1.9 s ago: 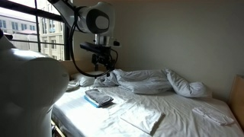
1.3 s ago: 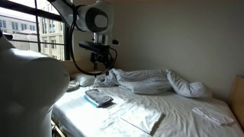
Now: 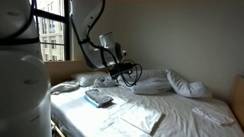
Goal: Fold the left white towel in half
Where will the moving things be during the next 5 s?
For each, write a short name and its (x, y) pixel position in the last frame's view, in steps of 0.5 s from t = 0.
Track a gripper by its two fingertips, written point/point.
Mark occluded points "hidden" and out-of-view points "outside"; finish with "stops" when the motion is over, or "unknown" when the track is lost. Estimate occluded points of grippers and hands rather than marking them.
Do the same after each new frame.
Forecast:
gripper: (130, 78)/(119, 82) (132, 76)/(121, 80) (125, 74)/(115, 80) (125, 74)/(117, 82) (128, 68)/(124, 78) (131, 48)/(129, 59) (133, 43)/(131, 54) (132, 54)/(130, 64) (134, 61)/(132, 72) (134, 69)/(133, 79) (135, 70)/(134, 81)

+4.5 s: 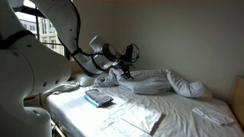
gripper: (134, 69)/(133, 79) (135, 70)/(134, 80) (138, 74)/(136, 85) (150, 88)/(149, 101) (158, 90)/(157, 104) (148, 99)/(148, 111) (145, 102)/(145, 113) (144, 107)/(145, 117) (148, 107)/(147, 117) (147, 106)/(146, 117) (145, 110)/(144, 119)

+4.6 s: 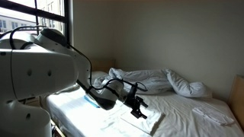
gripper: (147, 107)/(146, 117) (145, 110)/(144, 119) (143, 114)/(142, 123) (135, 127)/(136, 135) (131, 116)/(130, 126) (127, 111)/(125, 120) (132, 122)/(130, 132) (131, 117)/(129, 127) (134, 116)/(132, 125) (136, 117)/(136, 123) (137, 118)/(137, 119)

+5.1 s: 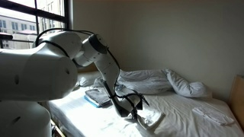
white towel: (144, 117) (141, 121) (138, 125) (136, 127) (135, 128) (135, 128) (134, 128) (134, 127) (134, 123) (134, 122) (134, 119)
gripper: (138, 118)/(138, 119) (134, 125)/(135, 126) (132, 130)/(132, 131) (129, 135)/(130, 135) (127, 135)/(127, 135) (126, 135)/(126, 135) (127, 128)/(127, 129) (127, 122)/(127, 123) (130, 116)/(130, 117) (131, 114)/(131, 115) (131, 114)/(131, 114)

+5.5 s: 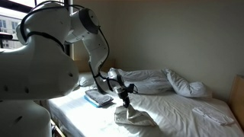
gripper: (130, 110)/(130, 110) (131, 112)/(130, 112) (131, 114)/(130, 114) (131, 113)/(130, 114) (132, 108)/(129, 112) (135, 99)/(131, 106) (140, 94)/(137, 101) (142, 93)/(140, 101) (136, 85)/(134, 93) (132, 90)/(132, 98) (130, 98)/(129, 107)

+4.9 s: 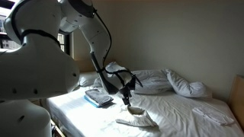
white towel: (136, 117) (136, 117) (136, 117) (136, 117) (136, 117) (136, 117) (136, 117) (135, 116) (136, 113) (139, 116) (141, 119)
gripper: (131, 97)/(130, 106) (128, 101)/(127, 110) (126, 98)/(123, 107) (125, 98)/(120, 107) (127, 101)/(122, 110) (132, 105)/(127, 113) (133, 108)/(131, 111) (140, 109)/(140, 110) (148, 104)/(148, 105) (153, 107)/(153, 107) (157, 116)/(157, 116)

